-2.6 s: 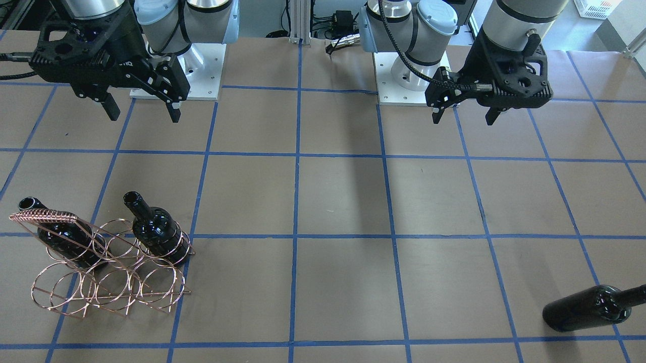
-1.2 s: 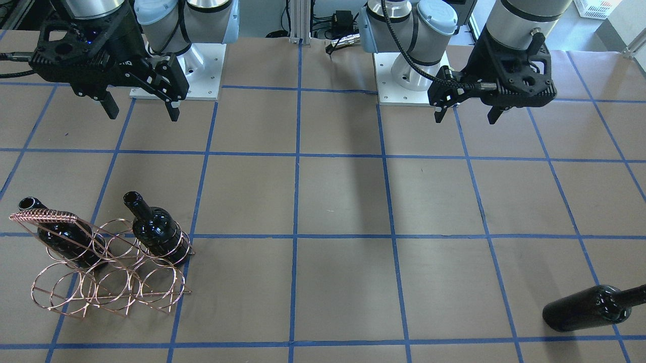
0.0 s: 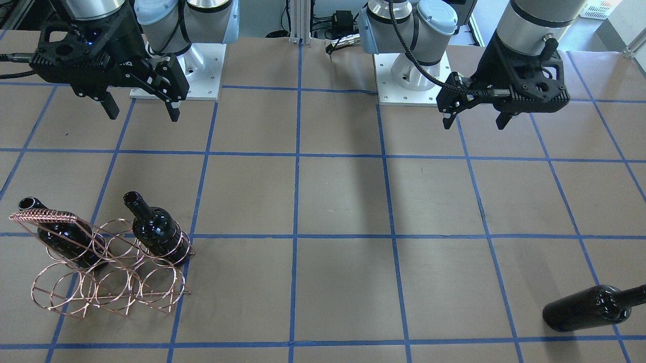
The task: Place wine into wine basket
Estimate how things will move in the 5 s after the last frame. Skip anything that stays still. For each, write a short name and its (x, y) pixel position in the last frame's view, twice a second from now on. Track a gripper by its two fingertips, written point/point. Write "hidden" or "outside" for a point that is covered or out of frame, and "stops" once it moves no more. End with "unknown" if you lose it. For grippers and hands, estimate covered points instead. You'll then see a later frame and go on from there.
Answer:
robot's left gripper: (515, 131)/(465, 131) (588, 156)/(537, 157) outside/(599, 193) outside/(620, 234) outside/(624, 265) outside/(618, 285) outside/(611, 293) outside/(611, 297) outside/(612, 300) outside/(613, 302) (638, 305)/(622, 304)

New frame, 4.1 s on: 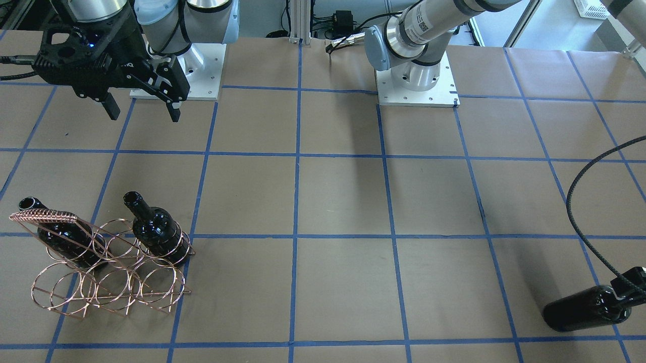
dark wine bottle: (593, 308) (591, 305) (589, 303) (561, 292) (511, 273) (463, 250) (415, 227) (386, 214) (359, 202) stops
robot's left gripper: outside/(612, 301) (644, 306)/(616, 303) (639, 304)/(623, 302) (610, 291)/(594, 290) (552, 266)/(535, 266) (484, 234)/(467, 234) (424, 205)/(407, 205) (388, 194)/(372, 193) (378, 191)/(362, 191) (376, 195)/(361, 194) (375, 197)/(360, 196)

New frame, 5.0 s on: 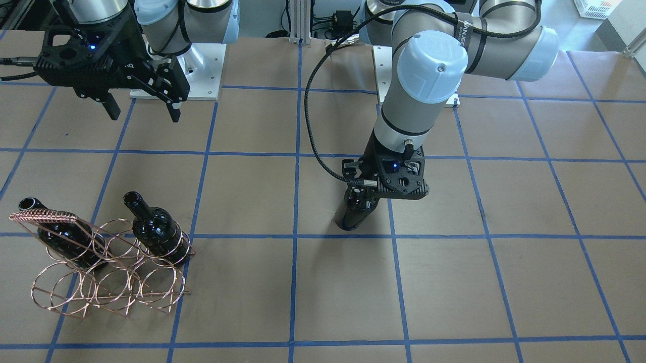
dark wine bottle: (358, 205) (356, 207) (354, 208) (350, 208) (347, 206) stops
robot's left gripper: (375, 197)/(360, 196) (373, 199)/(358, 198) (372, 201)/(357, 200) (368, 200)/(353, 199) (369, 199)/(349, 197) (387, 188)/(343, 184) (430, 172)/(380, 171) (518, 158)/(468, 163) (566, 153)/(519, 160) (561, 139)/(515, 145) (560, 130)/(515, 136)
robot's right gripper: (175, 120)/(118, 117) (175, 120)/(118, 117) (175, 120)/(118, 117) (175, 120)/(119, 118) (175, 120)/(119, 118) (175, 120)/(119, 118) (176, 120)/(119, 117) (182, 122)/(126, 123) (235, 136)/(182, 140) (306, 161)/(256, 159) (355, 165)/(308, 160)

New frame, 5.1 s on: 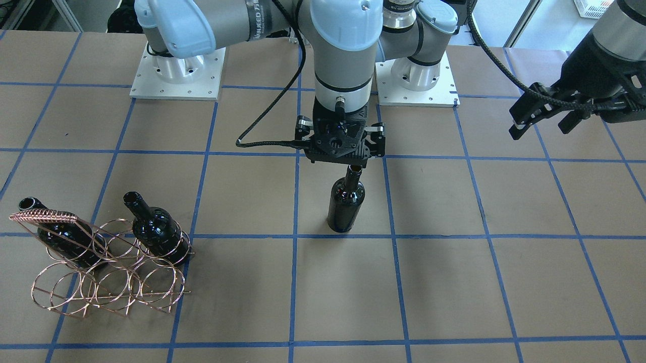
dark wine bottle: (346, 202) (346, 202) (346, 202) (346, 202) (347, 201) (344, 200) (260, 183) (177, 167) (94, 150) (89, 172) (84, 193)
robot's left gripper: (559, 130)/(514, 136) (557, 129)/(513, 135) (551, 129)/(508, 135) (548, 129)/(504, 134) (547, 129)/(504, 135) (546, 130)/(503, 135) (546, 130)/(503, 135) (546, 130)/(503, 136) (531, 126)/(486, 131) (485, 117)/(437, 120) (474, 116)/(427, 118)
robot's right gripper: (361, 166)/(315, 161) (373, 182)/(330, 177) (365, 188)/(327, 184) (360, 187)/(332, 184) (357, 188)/(335, 186) (356, 186)/(341, 185) (329, 171)/(312, 170) (206, 136)/(187, 135) (80, 126)/(58, 125) (50, 143)/(27, 143) (47, 176)/(24, 177)

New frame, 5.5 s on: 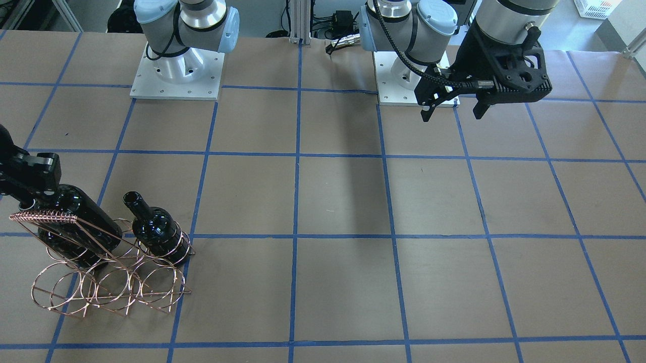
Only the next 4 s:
dark wine bottle: (80, 215) (88, 222) (97, 229) (106, 237) stops
robot's right gripper: (50, 198)/(27, 198) (59, 205)/(37, 206) (71, 213)/(50, 214) (85, 231)/(66, 232) (86, 236)/(63, 238) (87, 190)/(28, 194) (103, 125)/(43, 123) (167, 123)/(112, 116) (170, 126)/(112, 124)

